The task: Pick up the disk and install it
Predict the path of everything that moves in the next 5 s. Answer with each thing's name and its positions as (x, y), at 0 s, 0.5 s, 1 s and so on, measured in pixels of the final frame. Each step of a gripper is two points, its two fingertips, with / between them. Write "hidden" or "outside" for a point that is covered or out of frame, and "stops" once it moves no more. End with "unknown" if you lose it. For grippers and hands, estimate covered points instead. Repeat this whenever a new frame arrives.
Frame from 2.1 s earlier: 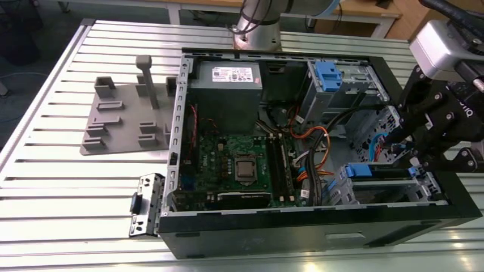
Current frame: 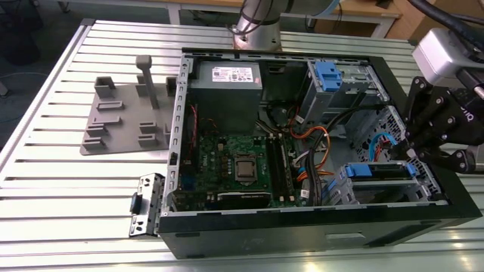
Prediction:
gripper: (396, 155)/(396, 155) (405, 157)/(405, 157) (412, 157)/(412, 157) (412, 157)/(412, 157) (412, 157)/(412, 157) (411, 154)/(413, 160) (409, 148)/(416, 166) (408, 145)/(416, 165) (408, 141)/(416, 159) (408, 138)/(416, 156) (406, 137)/(414, 154)

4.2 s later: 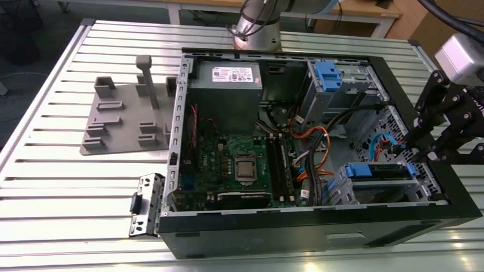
gripper: (408, 140)/(416, 158) (408, 137)/(415, 155) (405, 136)/(413, 154) (403, 136)/(410, 153) (400, 139)/(407, 156) stops

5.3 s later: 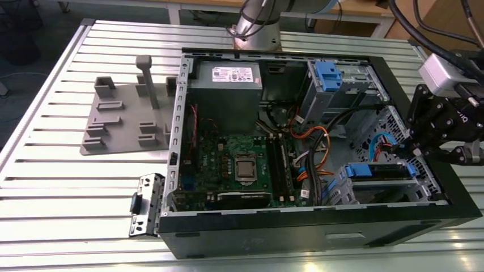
gripper: (402, 150)/(404, 154) (400, 154)/(402, 159) (398, 157)/(401, 162) (396, 158)/(398, 163) stops

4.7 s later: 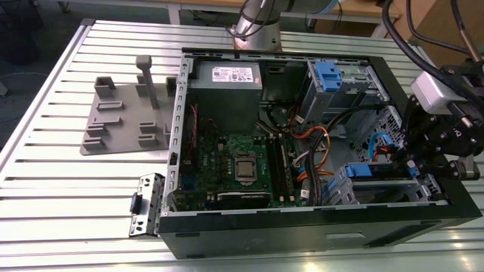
gripper: (396, 160)/(398, 165) (395, 161)/(397, 166) (394, 162)/(396, 167) (393, 163)/(395, 168) (393, 164)/(395, 168) (392, 163)/(395, 170) (392, 161)/(396, 170) (397, 158)/(401, 167) (401, 157)/(405, 166) (403, 155)/(407, 163) (410, 154)/(410, 154)

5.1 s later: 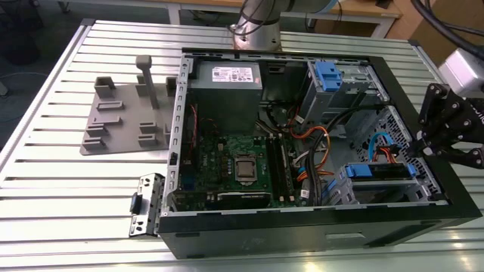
gripper: (412, 153)/(412, 153) (415, 150)/(415, 150) (415, 150)/(415, 150) (415, 150)/(415, 150) (413, 145)/(417, 155) (412, 143)/(419, 158) (407, 142)/(414, 157) (400, 141)/(406, 156) (395, 144)/(402, 158) stops

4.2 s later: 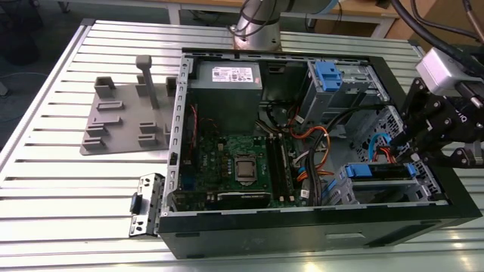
gripper: (394, 145)/(401, 159) (393, 146)/(399, 160) (393, 146)/(399, 160) (395, 150)/(397, 156) (395, 151)/(397, 155) (395, 151)/(397, 155) (393, 153)/(394, 157) (391, 153)/(392, 157) (389, 154)/(390, 158) (388, 156)/(390, 159) (388, 158)/(390, 162)

